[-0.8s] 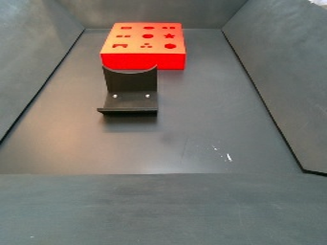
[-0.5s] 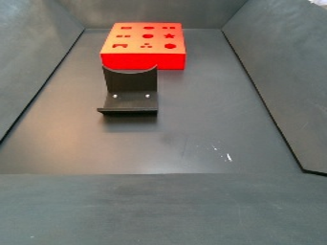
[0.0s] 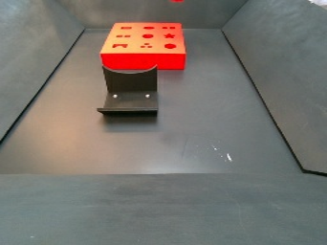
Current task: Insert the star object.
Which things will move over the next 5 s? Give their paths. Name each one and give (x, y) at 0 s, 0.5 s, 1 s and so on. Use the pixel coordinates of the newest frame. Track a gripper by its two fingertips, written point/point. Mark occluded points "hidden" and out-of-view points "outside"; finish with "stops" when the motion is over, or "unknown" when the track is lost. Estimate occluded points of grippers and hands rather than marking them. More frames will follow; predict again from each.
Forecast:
red star peg: (177, 1) (174, 9) (172, 10) (171, 10) (172, 12) (170, 13) (167, 14) (169, 16) (170, 18) (169, 19) (169, 22)
robot gripper: outside outside outside outside outside outside (162, 3)/(175, 6) (164, 6)/(177, 9) (165, 9)/(178, 11) (164, 10)/(177, 13) (164, 14)/(177, 17)

